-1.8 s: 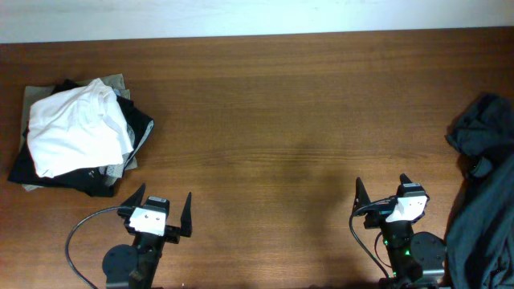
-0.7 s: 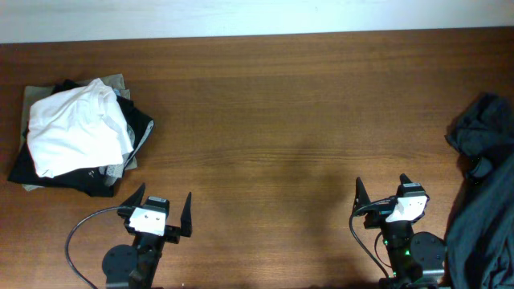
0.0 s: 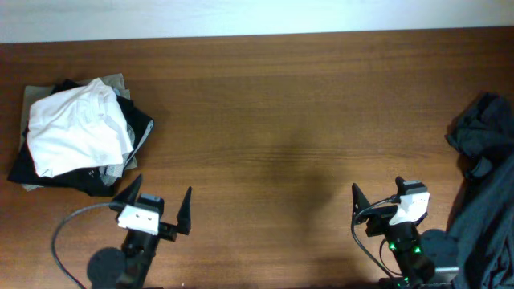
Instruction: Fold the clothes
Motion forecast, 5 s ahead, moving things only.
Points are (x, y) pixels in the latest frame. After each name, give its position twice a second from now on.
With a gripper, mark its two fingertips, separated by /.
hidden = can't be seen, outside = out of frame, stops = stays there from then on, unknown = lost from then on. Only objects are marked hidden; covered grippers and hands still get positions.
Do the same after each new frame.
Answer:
dark green Nike T-shirt: (487, 197) (487, 197) (487, 197) (487, 197) (487, 197) (435, 199) (405, 197) (398, 192) (394, 189) (394, 189) (368, 185)
robot's left gripper: (142, 176)/(187, 187) (148, 137)/(189, 142) (165, 154)/(205, 162) (191, 154)/(229, 167) (203, 155)/(240, 169) (204, 150)/(241, 164) (226, 136)/(262, 154) (258, 154)/(289, 175) (280, 169)/(307, 183) (311, 182)/(315, 184) (203, 159)/(203, 159)
robot's right gripper: (355, 185)/(396, 178) (344, 157)/(381, 160) (359, 145)/(395, 155) (395, 135)/(431, 155) (467, 137)/(488, 164) (422, 126)/(422, 126) (372, 91)/(405, 102) (395, 87)/(433, 104) (429, 101)/(466, 126) (429, 101)/(466, 126) (354, 121)/(385, 128)

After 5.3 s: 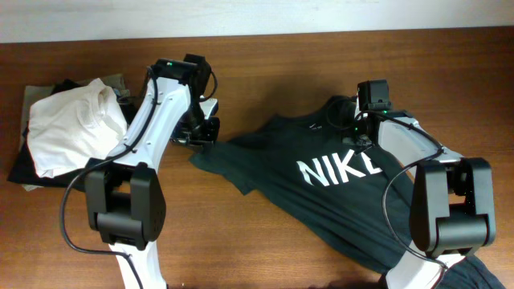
dark green Nike T-shirt: (351, 183) (345, 170) (337, 165) (361, 154) (361, 145) (342, 139) (323, 133) (328, 129) (331, 128) (340, 137) (349, 137)
robot's left gripper: (203, 153)/(203, 153) (185, 149)/(188, 149) (166, 126)/(185, 128) (182, 118)/(204, 122) (189, 102)/(215, 109) (250, 106)/(264, 115) (169, 87)/(175, 87) (155, 99)/(183, 100) (213, 174)/(213, 174) (191, 164)/(202, 163) (231, 171)/(247, 174)
robot's right gripper: (348, 132)/(360, 133) (390, 78)/(428, 89) (438, 157)/(462, 184) (457, 171)/(457, 171) (459, 112)/(481, 144) (399, 113)/(422, 135) (394, 166)/(425, 190) (447, 189)/(454, 196) (409, 176)/(429, 196) (407, 214)/(416, 223) (484, 183)/(484, 183)

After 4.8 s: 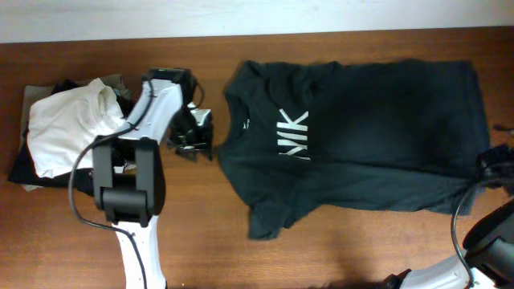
dark green Nike T-shirt: (349, 138) (349, 136) (352, 144) (352, 144) (352, 144) (353, 144) (357, 142) stops
robot's left gripper: (198, 161)/(211, 160) (215, 161)/(215, 161) (191, 143)/(198, 144) (241, 212)/(257, 213) (251, 215)/(263, 212) (234, 190)/(234, 190) (224, 176)/(240, 181) (240, 155)/(240, 156) (226, 182)/(250, 193) (244, 195)/(244, 195) (239, 200)/(239, 200)
robot's right gripper: (480, 186)/(480, 186) (483, 183)/(483, 183) (459, 140)/(476, 164) (455, 137)/(475, 165) (456, 139)/(476, 166) (456, 139)/(477, 166) (455, 138)/(475, 165) (456, 139)/(477, 167) (457, 139)/(478, 167) (452, 150)/(474, 178) (427, 233)/(443, 261)

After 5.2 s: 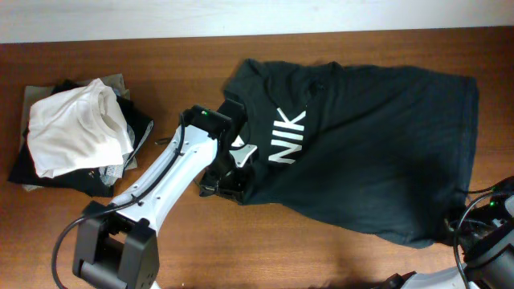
dark green Nike T-shirt: (357, 146) (354, 166) (352, 170) (315, 152) (313, 150) (328, 147) (327, 148) (325, 150) stops
robot's left gripper: (242, 203)/(242, 203) (252, 247)/(271, 264) (247, 145)/(247, 145) (182, 91)/(195, 90) (181, 100)/(199, 102) (165, 133)/(189, 136) (191, 198)/(205, 198) (194, 237)/(194, 237) (190, 187)/(208, 187) (253, 234)/(268, 252) (281, 242)/(285, 246)
robot's right gripper: (437, 239)/(438, 240) (498, 204)/(511, 226) (436, 137)/(446, 152) (425, 140)/(443, 157) (429, 159)/(429, 159) (476, 82)/(481, 86) (472, 92)/(499, 121) (470, 97)/(497, 126) (391, 163)/(413, 184) (416, 152)/(432, 178) (416, 152)/(432, 178)

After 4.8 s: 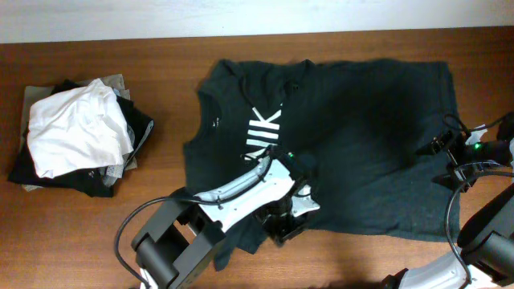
dark green Nike T-shirt: (321, 151) (321, 151) (325, 161) (315, 162) (296, 155) (289, 152) (306, 152) (309, 152) (309, 152) (308, 149) (309, 159)
robot's left gripper: (278, 247)/(278, 247) (254, 231)/(263, 241) (285, 253)/(285, 253) (227, 168)/(227, 168) (187, 127)/(187, 127) (184, 95)/(194, 97) (147, 101)/(166, 104) (169, 194)/(192, 192) (171, 189)/(195, 187) (188, 239)/(208, 233) (189, 258)/(189, 258)
robot's right gripper: (416, 152)/(432, 178) (416, 153)/(432, 179) (415, 153)/(432, 179) (415, 153)/(432, 179) (415, 135)/(435, 156) (438, 136)/(438, 136) (496, 64)/outside (423, 202)/(442, 233) (427, 235)/(434, 246) (434, 209)/(434, 209) (450, 201)/(450, 201)

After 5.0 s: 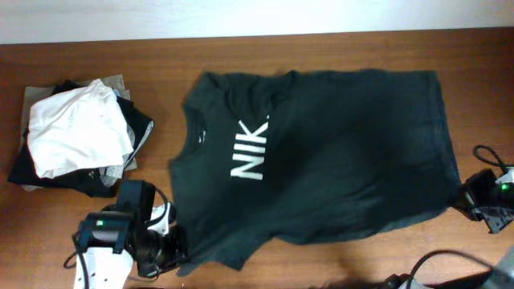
dark green Nike T-shirt: (309, 159) (315, 132) (317, 133) (318, 142) (314, 149) (309, 156) (311, 156) (313, 154) stops
robot's left gripper: (189, 258)/(189, 258) (198, 134)/(198, 134) (176, 187)/(199, 181) (161, 189)/(179, 184) (166, 197)/(166, 197) (177, 177)/(194, 176) (192, 174)/(210, 176) (215, 185)/(235, 194) (235, 164)/(235, 164) (226, 143)/(252, 159) (240, 147)/(243, 149)
robot's right gripper: (450, 201)/(450, 201) (440, 146)/(440, 146) (448, 173)/(457, 188) (458, 202)/(458, 203) (456, 197)/(456, 197) (434, 167)/(443, 178) (428, 191)/(429, 191) (442, 160)/(442, 160) (443, 159)/(443, 159) (441, 150)/(451, 165) (430, 164)/(432, 167)

